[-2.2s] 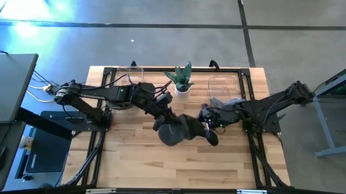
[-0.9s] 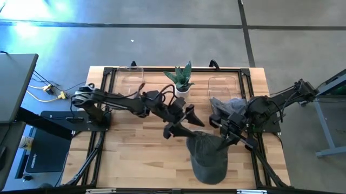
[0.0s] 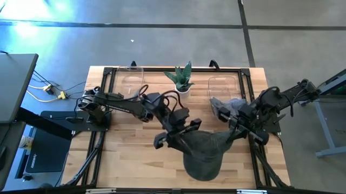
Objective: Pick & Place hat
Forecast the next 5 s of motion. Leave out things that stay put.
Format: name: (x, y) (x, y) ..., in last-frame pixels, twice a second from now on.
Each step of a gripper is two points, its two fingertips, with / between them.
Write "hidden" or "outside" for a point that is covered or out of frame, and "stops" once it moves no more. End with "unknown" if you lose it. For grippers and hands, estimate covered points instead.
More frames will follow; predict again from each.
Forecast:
dark grey baseball cap: (205, 154) (207, 149) (206, 149) (205, 148) (204, 146) (205, 145) (203, 146) (207, 148) (206, 146) (195, 137) (156, 108)
robot's left gripper: (199, 153)/(190, 157) (207, 140)/(203, 144) (205, 147)/(201, 150) (201, 147)/(201, 147) (204, 141)/(204, 141) (200, 145)/(199, 146) (206, 139)/(204, 142) (212, 137)/(208, 142) (212, 137)/(210, 139) (202, 137)/(202, 137) (167, 104)/(167, 104)
robot's right gripper: (227, 142)/(227, 142) (224, 145)/(224, 145) (224, 145)/(224, 145) (222, 143)/(221, 142) (215, 151)/(208, 144) (226, 152)/(222, 150) (217, 146)/(217, 146) (215, 144)/(215, 144) (215, 144)/(215, 144) (217, 141)/(213, 137) (218, 133)/(213, 128)

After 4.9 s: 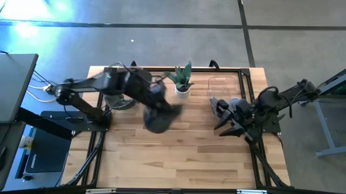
dark grey baseball cap: (161, 116) (137, 73) (128, 74) (128, 88) (127, 89) (126, 88) (121, 93) (119, 95) (118, 96) (117, 98) (117, 100)
robot's left gripper: (176, 113)/(176, 113) (145, 68)/(145, 68) (136, 66)/(136, 66) (131, 82)/(131, 83) (131, 81)/(131, 86) (133, 79)/(133, 79) (120, 83)/(120, 83) (116, 93)/(116, 94) (118, 91)/(120, 95) (115, 97)/(116, 97) (117, 104)/(117, 104)
robot's right gripper: (221, 136)/(216, 130) (207, 115)/(205, 109) (203, 92)/(203, 87) (203, 83)/(202, 79) (197, 83)/(197, 79) (197, 84)/(196, 80) stops

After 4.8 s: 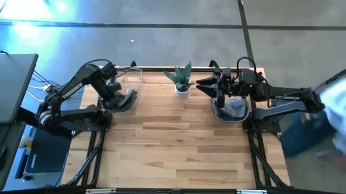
robot's left gripper: (117, 108)/(117, 108) (119, 93)/(119, 93) (119, 106)/(119, 106) (124, 105)/(124, 105) (129, 77)/(129, 77) (139, 69)/(139, 69) (149, 82)/(149, 82) (149, 84)/(149, 84) (134, 88)/(134, 88) (133, 99)/(133, 99) (133, 107)/(133, 107)
robot's right gripper: (196, 87)/(196, 83) (196, 86)/(196, 82) (196, 88)/(196, 84) (196, 88)/(196, 84) (212, 86)/(212, 84) (228, 99)/(228, 98) (221, 114)/(221, 114) (218, 113)/(218, 113) stops

